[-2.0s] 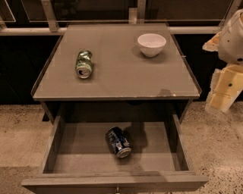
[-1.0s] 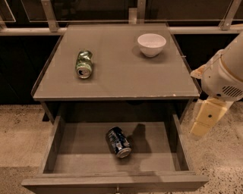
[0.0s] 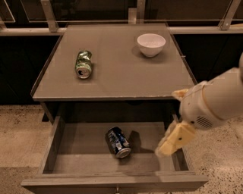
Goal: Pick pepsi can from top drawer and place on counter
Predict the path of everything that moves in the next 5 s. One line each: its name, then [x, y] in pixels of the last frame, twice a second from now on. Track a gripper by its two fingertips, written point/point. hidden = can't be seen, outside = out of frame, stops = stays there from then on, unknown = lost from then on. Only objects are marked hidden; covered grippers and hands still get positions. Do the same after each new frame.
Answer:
blue pepsi can: [119, 142] [119, 142] [119, 142] [119, 142] [119, 142] [119, 142] [119, 142] [118, 143] [118, 143] [115, 143] [111, 144]
robot gripper: [159, 154]/[173, 94] [145, 158]/[165, 104] [132, 163]/[158, 113] [122, 166]/[151, 122] [117, 167]/[148, 129] [116, 166]/[147, 129] [113, 163]/[145, 129] [105, 160]/[138, 131] [99, 160]/[132, 134] [100, 159]/[127, 137] [100, 157]/[122, 141]

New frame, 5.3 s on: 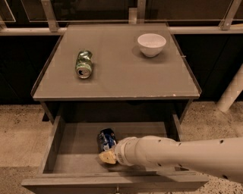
blue pepsi can: [109, 144] [109, 144] [109, 143] [104, 138] [110, 133] [118, 136] [121, 135] [133, 118] [151, 97] [153, 94] [158, 83]
robot gripper: [100, 156]/[119, 144] [101, 156]/[118, 143] [101, 155]/[117, 143] [97, 152]/[114, 136] [105, 150]/[120, 131] [114, 154]/[129, 132] [117, 154]/[132, 131] [130, 137]/[145, 113] [148, 117]/[164, 92] [150, 113]/[166, 89] [158, 102]/[171, 77]

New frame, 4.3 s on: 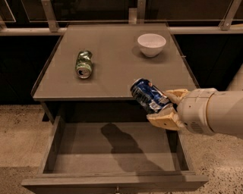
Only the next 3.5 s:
blue pepsi can: [151, 97] [156, 87] [163, 77] [168, 71] [168, 69] [168, 67] [166, 70] [170, 75]
robot gripper: [147, 117]/[164, 92] [155, 105]/[169, 81] [163, 95]/[175, 73] [168, 88]/[180, 67] [168, 85]/[179, 65] [167, 82]/[179, 63] [166, 83]/[177, 64] [167, 90]/[181, 60]

